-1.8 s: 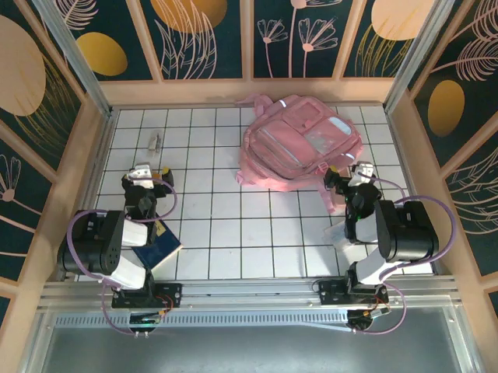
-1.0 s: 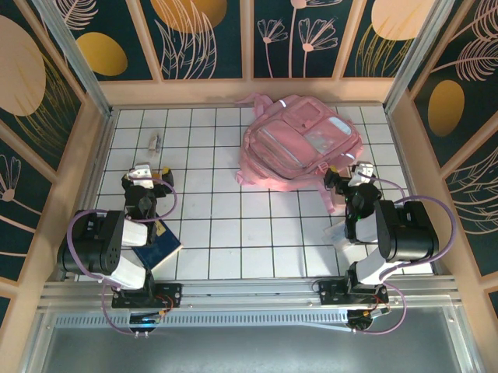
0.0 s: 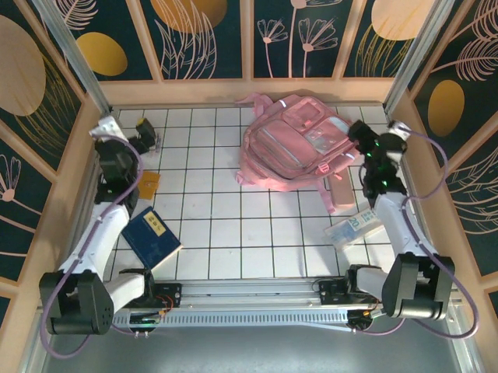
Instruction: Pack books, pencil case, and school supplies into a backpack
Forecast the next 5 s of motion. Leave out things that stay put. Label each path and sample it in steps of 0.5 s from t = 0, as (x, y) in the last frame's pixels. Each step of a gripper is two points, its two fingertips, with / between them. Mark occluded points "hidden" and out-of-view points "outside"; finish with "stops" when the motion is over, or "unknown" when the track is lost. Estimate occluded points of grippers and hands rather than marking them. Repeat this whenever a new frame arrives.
pink backpack: (300, 143) (300, 143) (294, 138) (255, 135) (208, 170) (201, 178) (212, 178) (229, 179) (239, 181) (242, 182) (245, 181)
orange wallet: (146, 184) (146, 184) (146, 184) (146, 184) (136, 192) (130, 197) stops
robot's left gripper: (114, 133)/(142, 120) (163, 163)/(184, 159) (169, 164)/(189, 162) (161, 153)/(182, 150) (197, 164)/(218, 177) (199, 186)/(209, 207) (201, 193)/(201, 194) (214, 183)/(214, 183) (220, 182)/(220, 182) stops
robot's right gripper: (359, 124)/(381, 139) (300, 165)/(313, 186) (301, 175)/(301, 176) (250, 134)/(251, 134) (272, 164)/(283, 168) (280, 161)/(294, 161) (274, 168)/(288, 162) (290, 175)/(297, 162) (293, 186)/(300, 169) (297, 200)/(303, 185) (297, 194)/(297, 194)

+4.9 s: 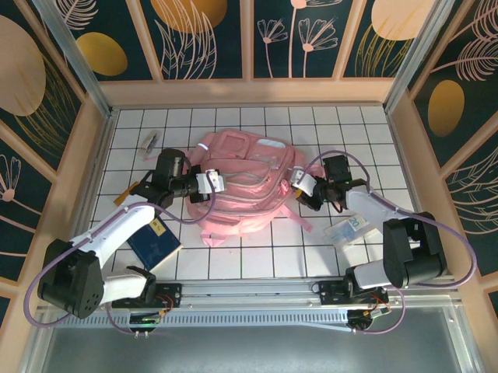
pink backpack: (244, 182) (250, 179) (255, 177) (259, 176) (261, 175) (261, 175) (259, 173) (253, 165) (250, 162) stops
robot's left gripper: (223, 181)/(223, 181) (226, 177)/(226, 178) (235, 178)/(235, 178) (247, 176)/(247, 176) (247, 177)/(247, 177) (246, 175)/(246, 176) (244, 161)/(256, 176) (253, 209)/(270, 208) (252, 201)/(262, 198) (252, 195)/(260, 192) (250, 196)/(250, 196)
robot's right gripper: (297, 195)/(297, 193) (291, 199)/(291, 199) (258, 211)/(258, 211) (236, 200)/(240, 196) (292, 182)/(306, 199) (277, 178)/(283, 189) (275, 181)/(275, 181) (265, 171)/(265, 172) (262, 169)/(262, 169) stops

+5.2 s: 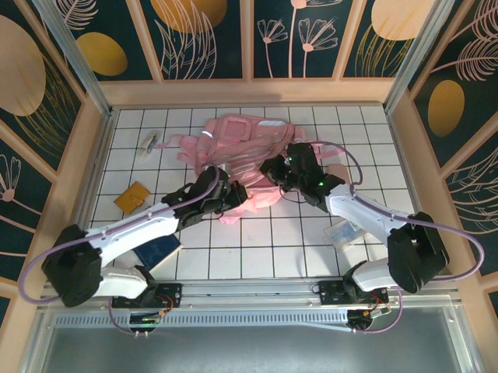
robot's left gripper: (246, 193)/(246, 193) (232, 193)/(232, 193) (254, 213)/(264, 214) (261, 193)/(269, 193) (260, 199)/(268, 199) (259, 199)/(264, 199) (259, 197)/(261, 198) (262, 199)/(266, 201) (252, 195)/(262, 195) (254, 196)/(260, 195) (252, 196)/(252, 196)
robot's right gripper: (261, 167)/(262, 167) (278, 164)/(278, 164) (276, 161)/(276, 161) (274, 162)/(274, 162) (273, 164)/(273, 164) (271, 165)/(271, 165) (267, 164)/(268, 164) (264, 164)/(264, 164) (264, 167)/(264, 167) (264, 168)/(264, 168) (267, 164)/(267, 165)

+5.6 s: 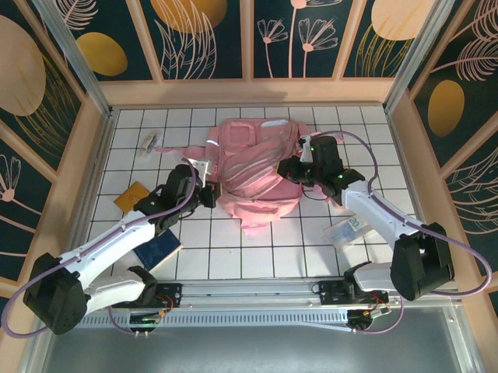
robot's left gripper: (220, 185)/(220, 185) (240, 204)/(248, 208) (241, 206)/(249, 209) (242, 208)/(250, 215) (246, 214)/(255, 220) (248, 214)/(256, 220) (249, 213)/(256, 218) (249, 213)/(256, 217) (252, 213)/(253, 214) stops
robot's right gripper: (278, 167)/(278, 168) (274, 169)/(283, 172) (277, 199)/(290, 202) (273, 198)/(282, 206) (267, 195)/(276, 205) (274, 199)/(282, 209) (273, 202)/(275, 205) (267, 188)/(271, 197) (281, 196)/(287, 206) (280, 201)/(280, 201) (273, 190)/(276, 194)

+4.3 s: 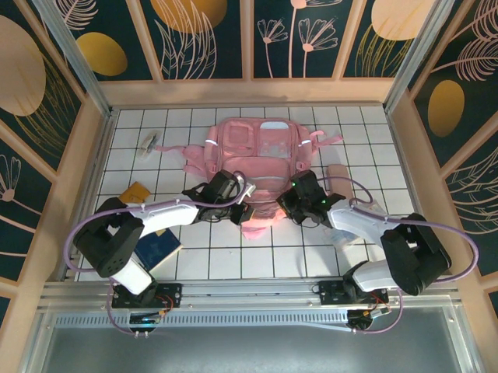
robot's left gripper: (253, 214)/(253, 214) (253, 215)/(253, 215) (249, 211)/(253, 214) (239, 206)/(249, 211) (240, 200)/(249, 203) (240, 200)/(247, 202) (247, 201)/(247, 201) (239, 192)/(239, 192) (229, 193)/(229, 193) (210, 189)/(210, 189) (196, 167)/(196, 167)
robot's right gripper: (279, 202)/(282, 206) (273, 191)/(277, 195) (270, 191)/(275, 197) (270, 185)/(270, 185) (270, 180)/(270, 180) (268, 178)/(268, 178) (269, 176)/(269, 176) (277, 173)/(277, 173) (280, 171)/(280, 171) (286, 173)/(286, 173) (276, 157)/(276, 157)

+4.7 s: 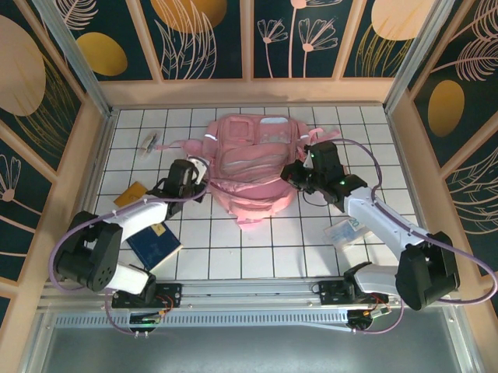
robot's left gripper: (201, 179)/(201, 179) (196, 162)/(196, 162) (187, 162)/(202, 164) (214, 154)/(229, 178) (224, 164)/(228, 171) (219, 144)/(220, 144) (216, 128)/(217, 129) (221, 133)/(221, 133) (224, 135)/(224, 135) (224, 136)/(225, 136) (215, 126)/(216, 127)
robot's right gripper: (282, 172)/(282, 172) (273, 152)/(273, 152) (270, 148)/(270, 148) (266, 149)/(266, 149) (265, 150)/(265, 150) (292, 149)/(303, 157) (228, 237)/(240, 227) (284, 189)/(304, 202) (339, 181)/(360, 198) (302, 184)/(328, 184) (200, 243)/(216, 237)

